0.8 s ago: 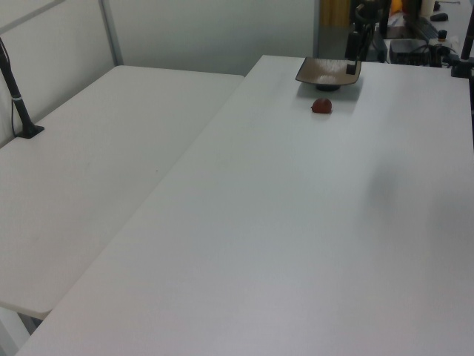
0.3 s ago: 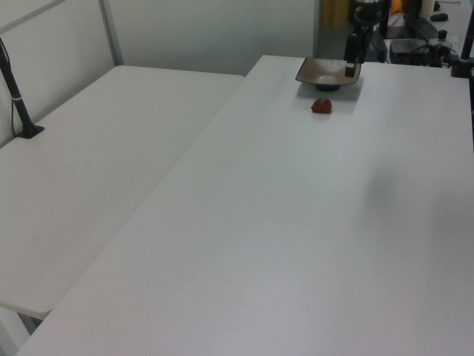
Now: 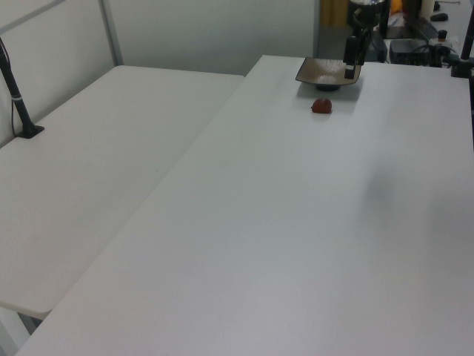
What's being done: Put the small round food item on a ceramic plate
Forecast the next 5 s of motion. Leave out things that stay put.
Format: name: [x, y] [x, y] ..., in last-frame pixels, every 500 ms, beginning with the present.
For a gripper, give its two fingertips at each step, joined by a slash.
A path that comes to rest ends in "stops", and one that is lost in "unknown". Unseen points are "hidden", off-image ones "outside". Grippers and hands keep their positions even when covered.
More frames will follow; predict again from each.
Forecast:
small round reddish-brown food item: [321, 106] [321, 106] [321, 106] [321, 106] [321, 106] [321, 106] [321, 106] [321, 106] [323, 107] [321, 101] [314, 83]
gripper: [360, 65]/[350, 78] [351, 58]/[340, 70] [348, 47]/[336, 61] [341, 62]/[327, 77] [339, 77]/[326, 92] [331, 86]/[319, 101] [326, 94]/[314, 110] [325, 97]/[313, 113] [321, 105]/[315, 114] [317, 102]/[314, 106] [309, 84]/[306, 86]

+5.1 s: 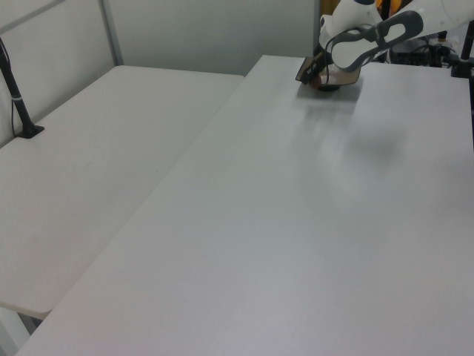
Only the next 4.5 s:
small round reddish-brown food item: [313, 81] [322, 61] [328, 62] [324, 71] stops
gripper: [309, 82]/[306, 83] [319, 60]/[317, 62] [324, 62]/[322, 63] [326, 67]/[318, 70] [330, 64]/[315, 70] [333, 60]/[315, 68] [359, 49]/[346, 57] [378, 51]/[365, 59] [373, 46]/[360, 55] [358, 61]/[349, 73]

